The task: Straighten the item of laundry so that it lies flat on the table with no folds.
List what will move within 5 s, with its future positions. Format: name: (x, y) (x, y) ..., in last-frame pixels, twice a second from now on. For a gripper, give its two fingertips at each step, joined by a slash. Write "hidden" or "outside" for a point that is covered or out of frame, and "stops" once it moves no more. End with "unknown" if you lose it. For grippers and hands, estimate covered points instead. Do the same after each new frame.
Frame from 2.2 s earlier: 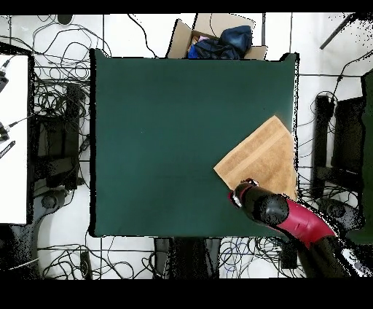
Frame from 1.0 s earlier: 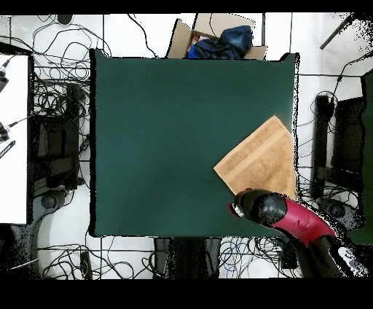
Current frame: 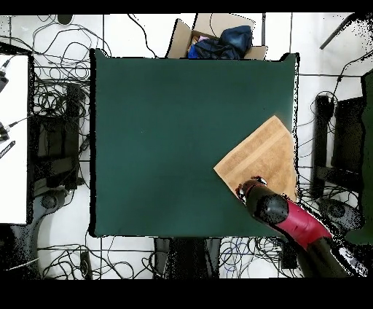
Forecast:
tan towel: (266, 171) (266, 171) (266, 171) (266, 171) (266, 171) (266, 171) (264, 169) (259, 167) (249, 168) (236, 171) (220, 175)
gripper: (239, 186)/(247, 180) (237, 184)/(240, 182) (239, 182)/(239, 182) (239, 182)/(239, 182) (239, 182)/(239, 182) (239, 182)/(239, 182) (236, 179)/(236, 179) (230, 175)/(230, 175) (218, 171)/(218, 171) (202, 175)/(202, 175) (187, 180)/(187, 180)

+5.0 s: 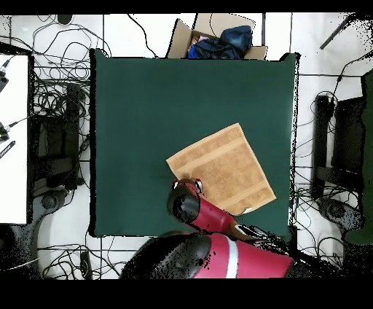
tan towel: (220, 175) (209, 180) (203, 182) stops
gripper: (187, 180)/(187, 180) (176, 185)/(176, 185) (169, 186)/(169, 186) (169, 186)/(169, 186) (168, 186)/(168, 186) (168, 186)/(168, 186) (168, 186)/(168, 186) (164, 187)/(174, 187) (164, 187)/(174, 187) (163, 195)/(173, 195) (173, 197)/(182, 198)

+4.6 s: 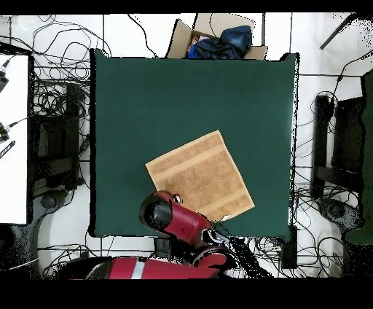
tan towel: (200, 182) (200, 182) (200, 182) (202, 181) (204, 180) (204, 180) (204, 180) (204, 180) (205, 179) (205, 178) (206, 176)
gripper: (164, 195)/(173, 196) (174, 198)/(184, 198) (182, 196)/(191, 197) (184, 197)/(194, 196) (187, 197)/(196, 196) (187, 197)/(196, 196) (187, 197)/(196, 196) (187, 197)/(196, 196) (188, 195)/(197, 194) (189, 194)/(198, 192) (190, 192)/(199, 190)

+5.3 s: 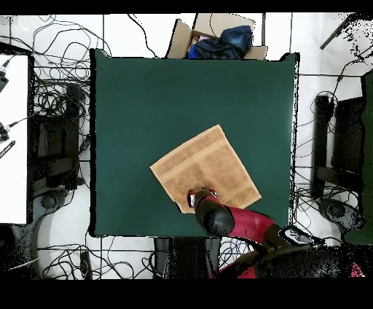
tan towel: (206, 175) (208, 172) (211, 167) (215, 161) (217, 159) (219, 156) (221, 152) (223, 146) stops
gripper: (191, 191)/(200, 189) (194, 186)/(204, 184) (201, 176)/(211, 174) (207, 167)/(217, 166) (210, 164)/(219, 163) (211, 161)/(221, 160) (214, 155)/(223, 154) (217, 151)/(227, 149) stops

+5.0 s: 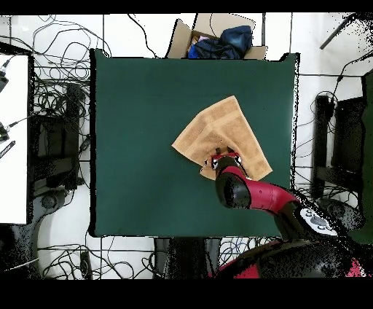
gripper: (218, 150)/(226, 148) (222, 149)/(222, 149) (222, 149)/(222, 149) (218, 150)/(228, 148) (216, 160)/(225, 158) (200, 173)/(210, 171) (199, 189)/(208, 188) (198, 197)/(207, 196) (201, 193)/(211, 195) (200, 183)/(209, 187) (195, 180)/(204, 185)

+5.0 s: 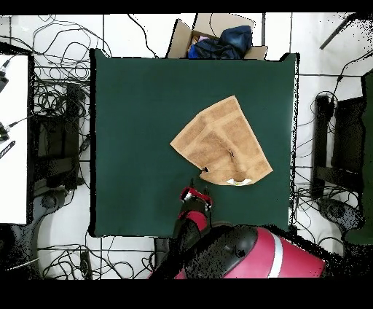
gripper: (195, 180)/(204, 185) (191, 185)/(200, 190) (193, 181)/(201, 185) (194, 177)/(203, 181) (190, 186)/(199, 189) (191, 185)/(200, 188) (192, 185)/(201, 187) (199, 184)/(208, 186) (203, 180)/(213, 182) stops

